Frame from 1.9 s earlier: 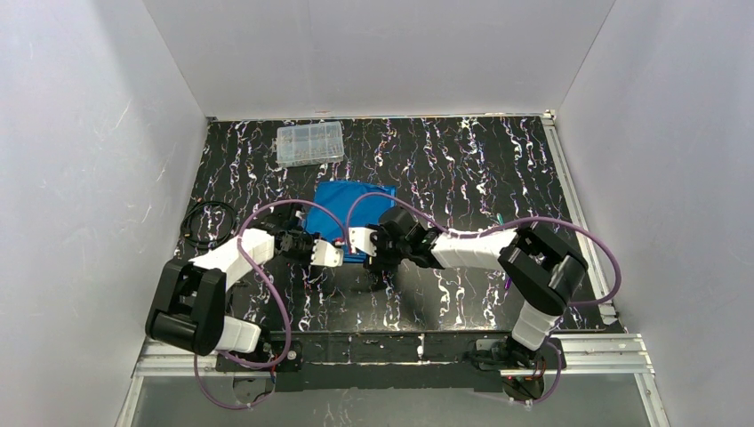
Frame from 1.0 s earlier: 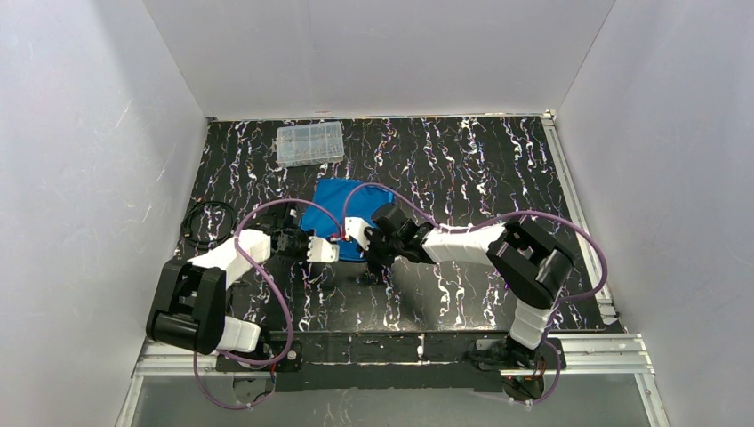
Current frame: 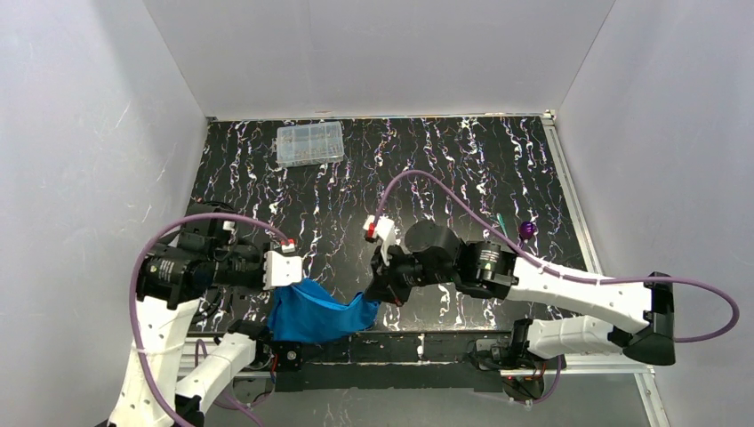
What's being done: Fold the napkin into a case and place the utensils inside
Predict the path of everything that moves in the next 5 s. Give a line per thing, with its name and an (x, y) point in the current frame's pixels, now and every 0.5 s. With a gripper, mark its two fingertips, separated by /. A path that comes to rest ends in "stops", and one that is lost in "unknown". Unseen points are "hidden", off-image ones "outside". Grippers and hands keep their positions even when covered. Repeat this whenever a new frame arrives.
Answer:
blue cloth napkin: (318, 316) (326, 300) (334, 284) (343, 268) (354, 279) (355, 254) (350, 245) stops
left gripper: (280, 288)/(284, 283) (281, 278)/(284, 273) (281, 268)/(285, 264) (282, 259)/(285, 254) (305, 246)/(310, 243) (316, 213)/(320, 211) (315, 202)/(329, 200) (316, 195)/(329, 185) (325, 190)/(336, 181) (348, 186)/(357, 176) (381, 196)/(390, 188)
right gripper: (369, 296)/(373, 300) (375, 280)/(380, 284) (381, 265)/(386, 268) (387, 249)/(392, 253) (392, 240)/(397, 242) (391, 212)/(396, 214) (386, 197)/(397, 198) (396, 204)/(408, 206) (395, 210)/(407, 214) stops

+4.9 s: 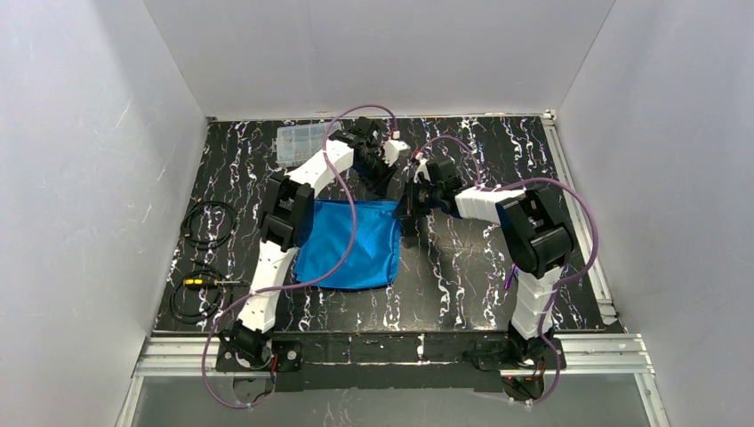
blue cloth napkin: (350, 244) (351, 242) (352, 240) (354, 238) (356, 236) (356, 236) (358, 234) (359, 232) stops
left gripper: (381, 196)/(390, 188) (381, 196)/(390, 189) (379, 197)/(389, 189) (379, 198)/(388, 191) (376, 197)/(386, 191) (368, 189)/(380, 185) (372, 233)/(382, 236) (381, 243)/(390, 248) (390, 247)/(400, 252) (352, 212)/(370, 211) (322, 232)/(333, 233)
right gripper: (395, 213)/(405, 218) (395, 204)/(404, 209) (395, 204)/(404, 209) (398, 204)/(406, 208) (401, 203)/(409, 206) (398, 202)/(407, 205) (398, 196)/(406, 200) (398, 192)/(406, 196) (399, 189)/(407, 193) (398, 188)/(409, 193) (401, 229)/(417, 235)

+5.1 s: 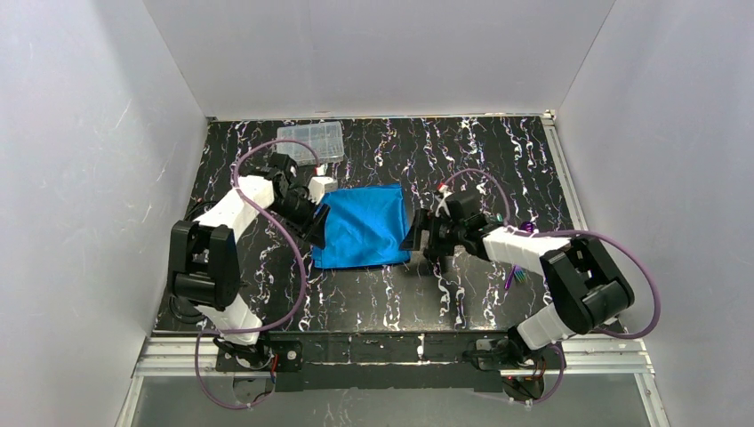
left gripper: (316, 245)/(324, 248) (305, 244)/(319, 241) (295, 242)/(313, 234) (284, 241)/(308, 228) (302, 271)/(319, 257) (306, 269)/(321, 257) (311, 263)/(323, 254) (318, 255)/(325, 250) stops
right gripper: (403, 245)/(419, 251) (395, 237)/(411, 247) (387, 229)/(402, 243) (378, 221)/(394, 240) (385, 273)/(400, 278) (385, 271)/(398, 275) (384, 267)/(396, 271) (385, 263)/(393, 266) (388, 258)/(395, 261) (392, 252)/(398, 255) (394, 249)/(400, 252)

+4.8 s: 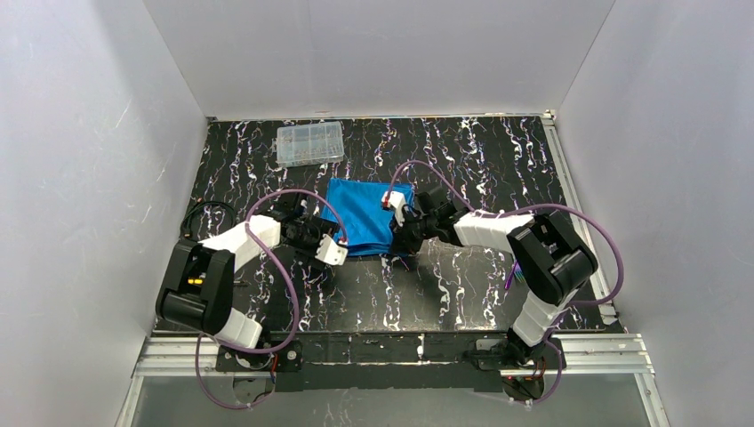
blue cloth napkin: (366, 218) (364, 221) (361, 225) (358, 232) (357, 232) (357, 230) (357, 227) (357, 223) (355, 221) stops
left gripper: (322, 254)/(326, 250) (322, 251)/(327, 248) (322, 251)/(326, 248) (317, 257)/(322, 254) (319, 252)/(324, 250) (320, 245)/(325, 243) (319, 236)/(324, 234) (317, 230)/(322, 228) (317, 220)/(322, 218) stops
right gripper: (395, 249)/(401, 251) (393, 250)/(399, 252) (391, 250)/(397, 251) (387, 232)/(394, 232) (378, 225)/(385, 226) (384, 232)/(391, 233) (388, 237)/(395, 238) (385, 234)/(392, 235) (389, 229)/(396, 233) (387, 231)/(395, 235) (385, 234)/(394, 238)

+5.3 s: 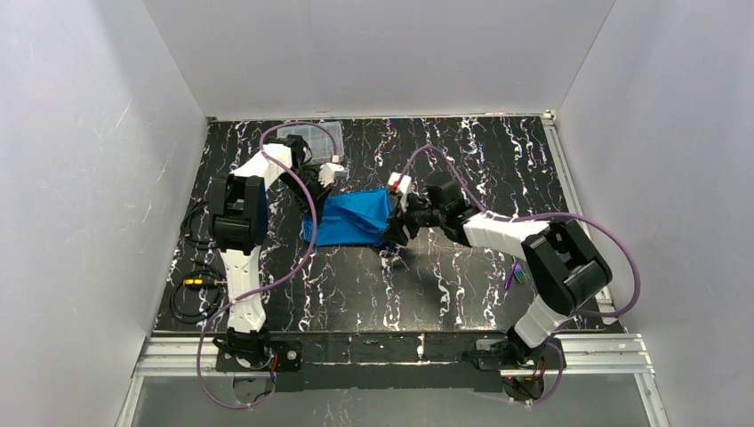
left gripper: (316, 217)/(320, 215) (315, 218)/(321, 215) (325, 223)/(336, 217) (346, 226)/(363, 215) (356, 220)/(372, 209) (362, 217)/(378, 206) (366, 213)/(382, 202) (366, 214)/(381, 203) (368, 215)/(381, 205) (370, 217)/(382, 209) (370, 221)/(381, 216)
right gripper: (384, 236)/(394, 241) (381, 227)/(390, 233) (381, 221)/(390, 227) (385, 213)/(395, 218) (392, 208)/(403, 213) (395, 218)/(409, 223) (390, 224)/(402, 229) (390, 220)/(401, 225) (390, 215)/(400, 220) (392, 212)/(401, 217) (395, 210)/(404, 216)

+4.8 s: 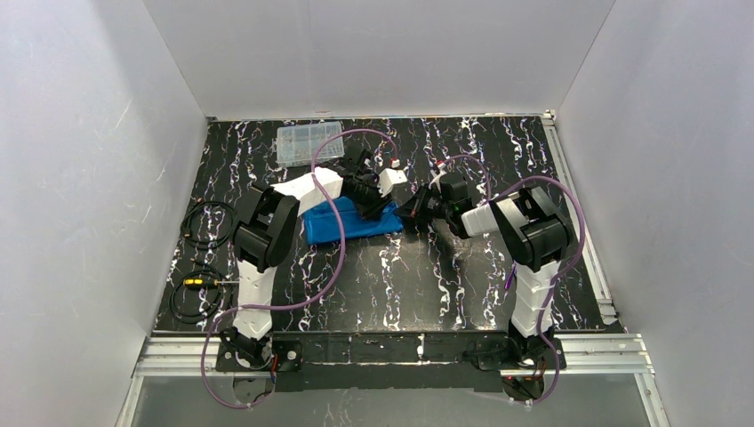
blue cloth napkin: (352, 218) (352, 221) (354, 221) (355, 221) (356, 221) (365, 229) (381, 239) stops
left gripper: (371, 219)/(382, 213) (366, 223)/(377, 218) (334, 231)/(348, 228) (317, 250)/(331, 246) (315, 247)/(324, 244) (331, 225)/(339, 221) (357, 204)/(365, 200) (346, 231)/(365, 225) (358, 257)/(373, 254) (364, 259)/(376, 258) (364, 259)/(374, 260)
right gripper: (396, 211)/(404, 217) (395, 207)/(405, 212) (384, 187)/(398, 193) (371, 181)/(384, 185) (368, 195)/(378, 197) (392, 225)/(400, 228) (408, 265)/(416, 267) (402, 224)/(413, 226) (403, 201)/(412, 204) (409, 203)/(417, 207) (413, 207)/(420, 211)

